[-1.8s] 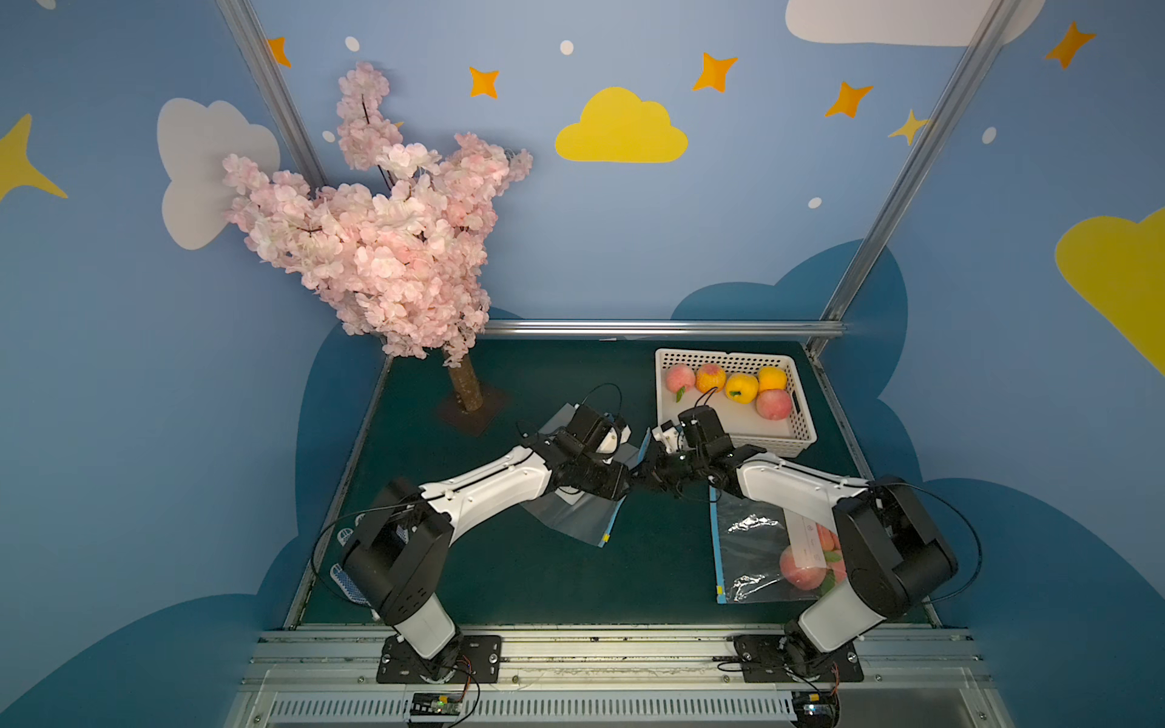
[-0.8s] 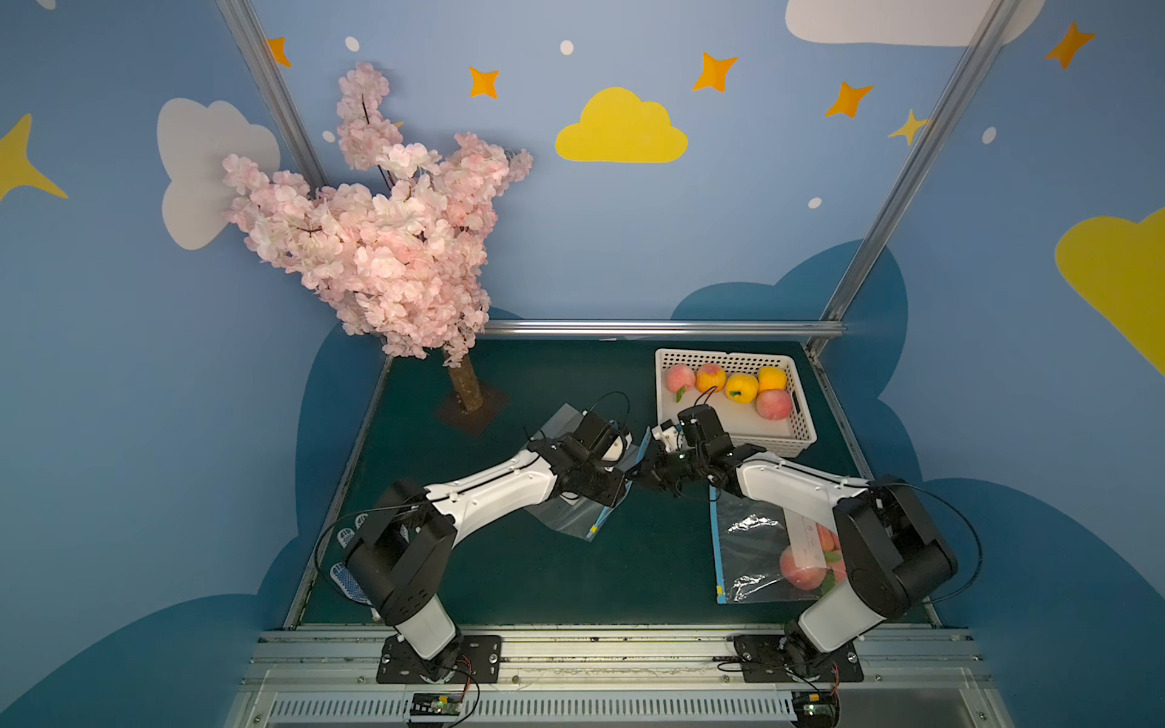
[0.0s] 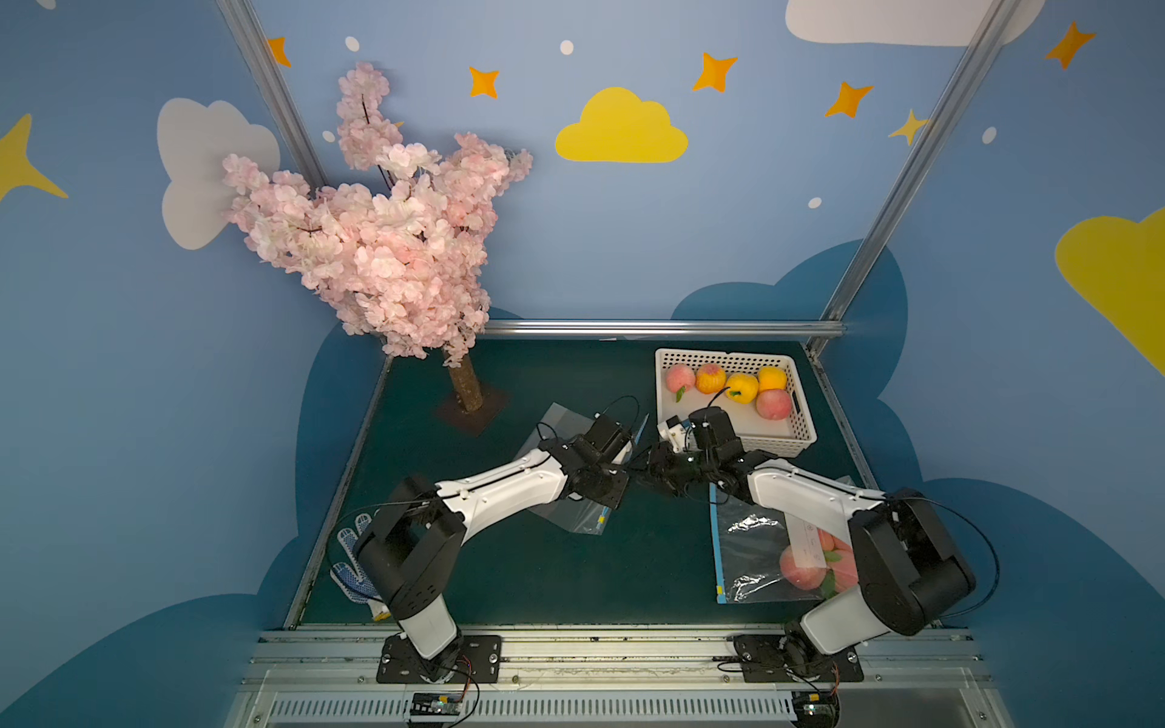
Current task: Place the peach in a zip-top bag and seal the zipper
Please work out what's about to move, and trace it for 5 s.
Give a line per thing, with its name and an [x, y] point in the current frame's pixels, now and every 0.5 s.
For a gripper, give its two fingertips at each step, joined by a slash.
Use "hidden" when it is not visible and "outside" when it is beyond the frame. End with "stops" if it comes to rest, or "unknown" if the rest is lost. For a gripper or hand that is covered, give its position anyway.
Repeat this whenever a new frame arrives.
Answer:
robot's left gripper: [615, 492]/[616, 492] [618, 490]/[619, 490] [614, 482]/[615, 483] [579, 455]/[582, 455] [570, 449]/[593, 449] [582, 433]/[586, 433] [572, 415]/[573, 415] [574, 420]/[574, 420] [596, 440]/[596, 440] [610, 439]/[611, 439] [613, 442]/[614, 442]
robot's right gripper: [624, 468]/[636, 481] [623, 477]/[630, 483] [633, 477]/[636, 479] [632, 466]/[633, 466] [622, 461]/[622, 461] [628, 466]/[628, 466] [652, 455]/[652, 455] [639, 448]/[644, 448] [638, 432]/[655, 434] [698, 390]/[729, 398] [678, 365]/[706, 372]

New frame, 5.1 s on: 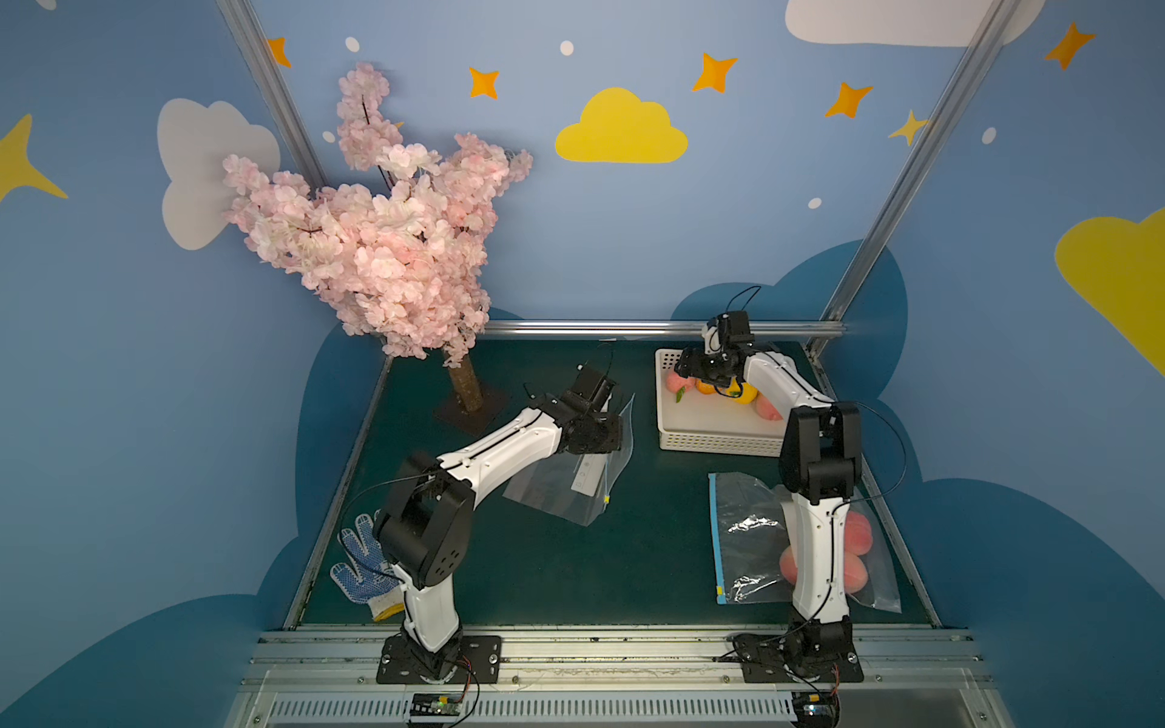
pink peach: [681, 379] [680, 380] [679, 380] [690, 377] [664, 398] [640, 418] [638, 428] [640, 445] [633, 450] [601, 454] [581, 453]
robot's left gripper: [614, 442]/[614, 442] [614, 444]/[615, 444] [614, 445]/[615, 445] [615, 447]/[615, 447] [624, 445]/[624, 445] [622, 447]/[623, 447] [622, 447]/[623, 447] [620, 436]/[620, 436] [617, 422]/[618, 422] [605, 421]/[605, 421] [593, 420]/[594, 420]
robot's right gripper: [676, 368]/[702, 375] [670, 368]/[694, 375] [670, 373]/[688, 378] [688, 363]/[705, 371] [660, 399]/[672, 409] [636, 410]/[647, 421] [632, 420]/[647, 430] [631, 436]/[649, 443] [629, 439]/[651, 447] [631, 407]/[649, 417] [659, 403]/[679, 412]

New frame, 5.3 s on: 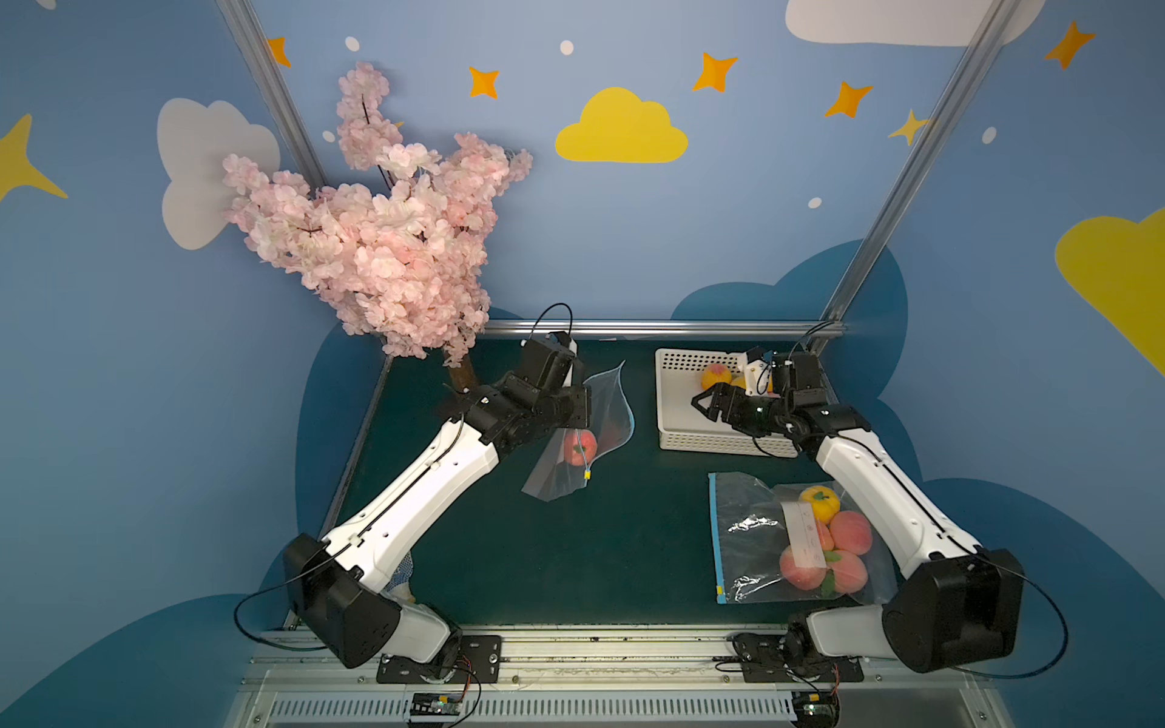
clear zip-top bag with blue zipper: [577, 433] [561, 397] [539, 435] [557, 457] [559, 460] [559, 464] [561, 464] [566, 458] [572, 453] stops
pink peach: [579, 448] [556, 426] [515, 466] [524, 471] [527, 473] stops
yellow peach: hidden hidden [743, 393] [742, 392] [743, 389] [746, 387] [729, 393] [681, 410] [633, 428] [621, 433] [561, 468]
robot's left gripper: [582, 402]/[583, 402] [542, 370]/[543, 370] [559, 414]/[559, 414] [608, 428]/[608, 428] [612, 434]/[613, 434] [613, 441]/[613, 441] [614, 438]/[615, 438] [618, 432]/[618, 432] [613, 421]/[614, 421] [608, 413]/[609, 413] [605, 415]/[605, 415]
robot's right gripper: [693, 402]/[721, 414] [712, 391]/[743, 405] [745, 393]/[779, 405] [738, 387]/[772, 395] [728, 391]/[757, 398] [733, 400]/[759, 406] [724, 392]/[749, 399] [663, 417]/[680, 421] [629, 431]/[646, 438] [626, 424]/[652, 436] [629, 408]/[650, 420]

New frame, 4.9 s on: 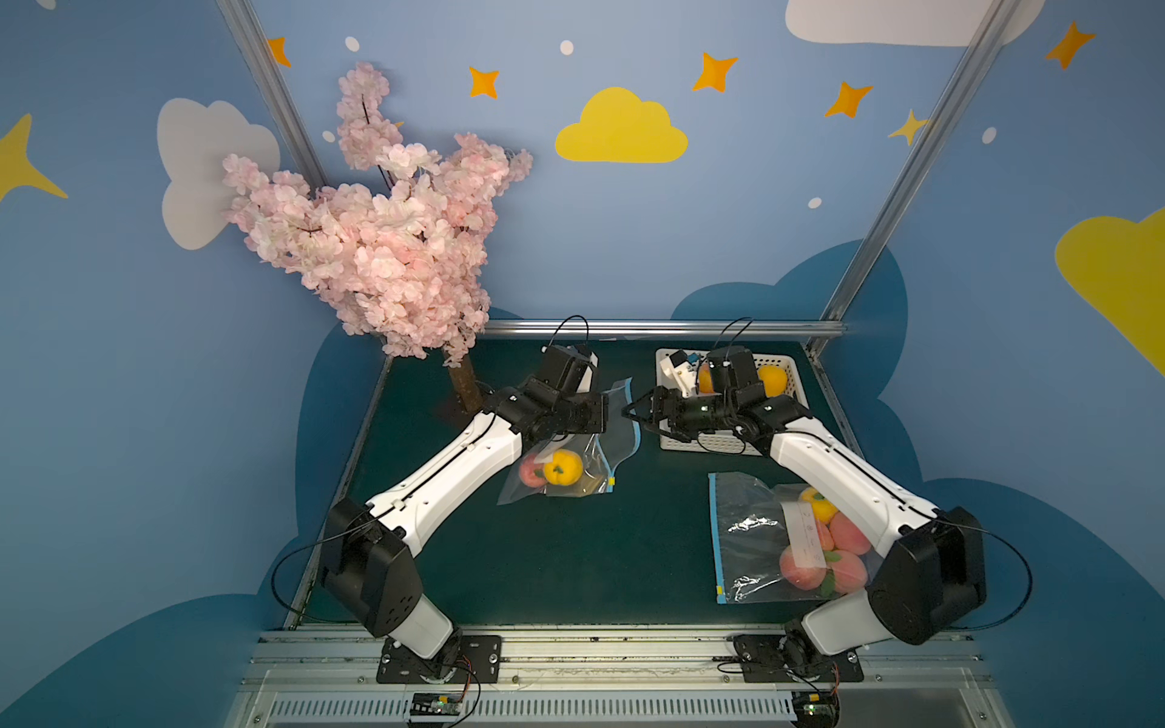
pink peach: hidden [774, 430] [774, 430] [774, 428] [771, 414] [746, 393] [692, 384] [640, 410] [624, 430] [593, 451] [586, 459]
robot's right gripper: [624, 412]/[645, 424] [714, 375]/[744, 388] [757, 395]/[793, 405] [756, 426]/[787, 432] [753, 424]/[781, 429] [754, 375]/[779, 384] [695, 372]/[711, 375] [626, 416]/[644, 415] [625, 418]/[652, 417] [668, 375]/[691, 379] [713, 358]/[739, 372]

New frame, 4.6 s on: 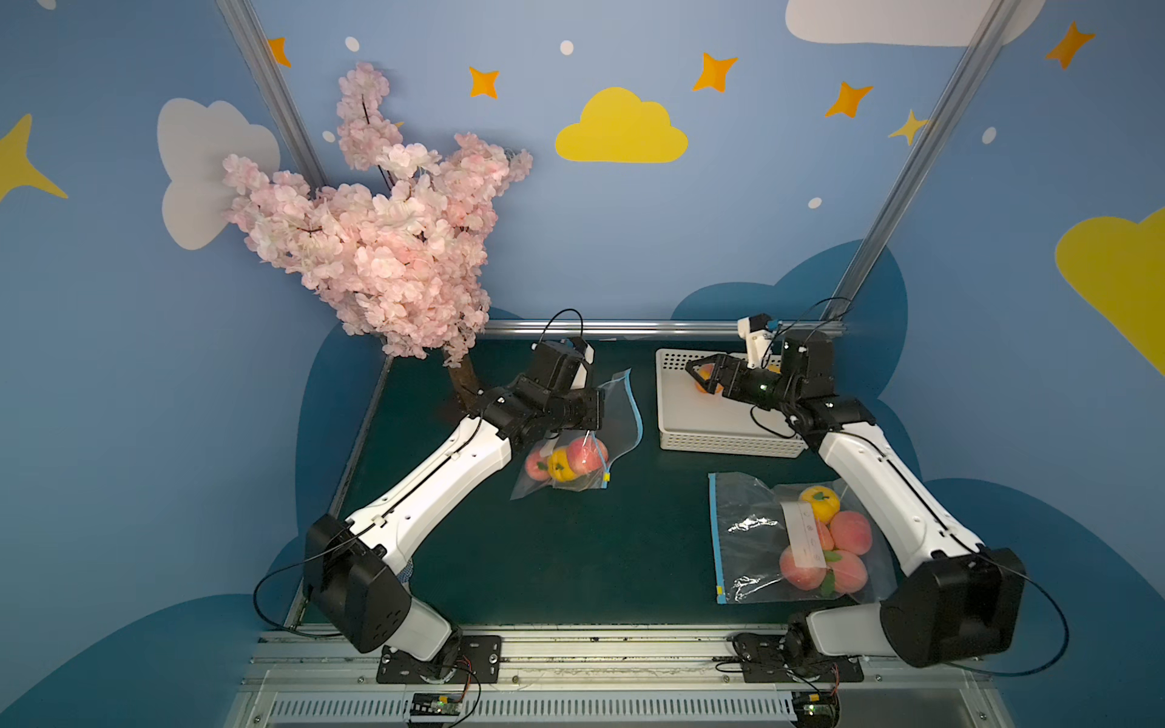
clear zip-top bag with blue zipper: [579, 442] [579, 443] [579, 444] [578, 445] [576, 447] [576, 449] [577, 446] [579, 443] [583, 438] [593, 424] [604, 411]
pink peach: [541, 464] [540, 465] [539, 466] [538, 466] [536, 465] [534, 464] [537, 463] [540, 461] [546, 458] [565, 448] [584, 437]
orange-red peach: [710, 379] [710, 379] [710, 379] [708, 381] [704, 383] [701, 385] [684, 389] [667, 393] [651, 398] [637, 406] [623, 414]
robot's right gripper: [688, 366]/[713, 374] [710, 359]/[737, 373] [706, 371]/[729, 385] [704, 369]/[720, 380] [718, 365]/[733, 373] [695, 376]/[725, 384] [698, 377]/[718, 383] [697, 353]/[718, 358] [641, 405]/[655, 403] [625, 408]/[651, 402] [657, 372]/[683, 367]

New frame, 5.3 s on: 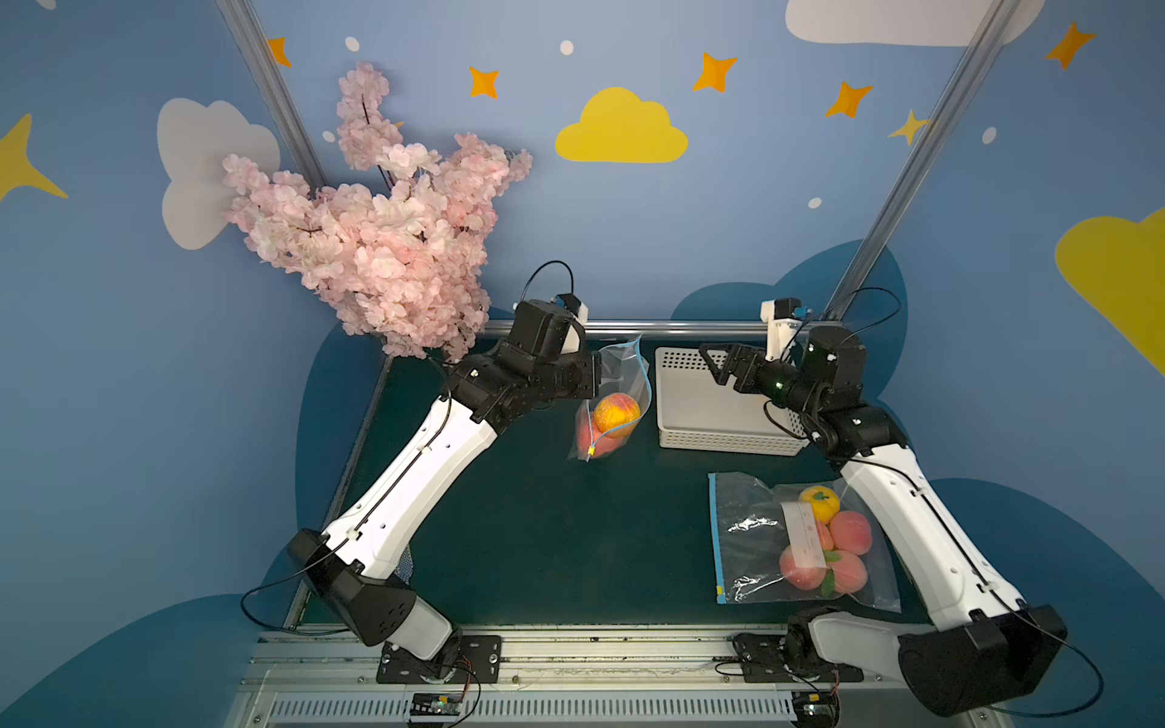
clear zip-top bag with blue zipper: [610, 402] [595, 430] [584, 433] [587, 432] [588, 431] [588, 430] [591, 425] [596, 422] stops
pink peach: [593, 430] [572, 446] [566, 435] [565, 434] [564, 433] [563, 433] [565, 435] stops
pink peach: [601, 435] [588, 460] [572, 462] [574, 461] [575, 460] [574, 459] [576, 457] [585, 454] stops
orange-red peach: [617, 413] [615, 439] [603, 444] [606, 443] [608, 442] [607, 441] [608, 438] stops
yellow peach with leaf: hidden hidden [766, 382] [768, 382] [767, 383] [766, 370] [719, 357] [658, 378] [632, 396] stops
robot's left gripper: [598, 371]/[598, 371] [598, 399]/[598, 399] [595, 409]/[595, 409] [602, 407]/[603, 407] [605, 407]/[605, 407] [605, 407]/[605, 407] [603, 400]/[604, 400] [606, 389]/[607, 389] stops
robot's right gripper: [702, 348]/[732, 353] [724, 365]/[755, 379] [744, 366]/[775, 383] [756, 369]/[786, 387] [755, 371]/[782, 390] [756, 371]/[778, 386] [711, 354]/[729, 362] [637, 389]/[651, 381] [620, 399]/[645, 387] [641, 384]/[669, 377] [643, 407]/[669, 407]

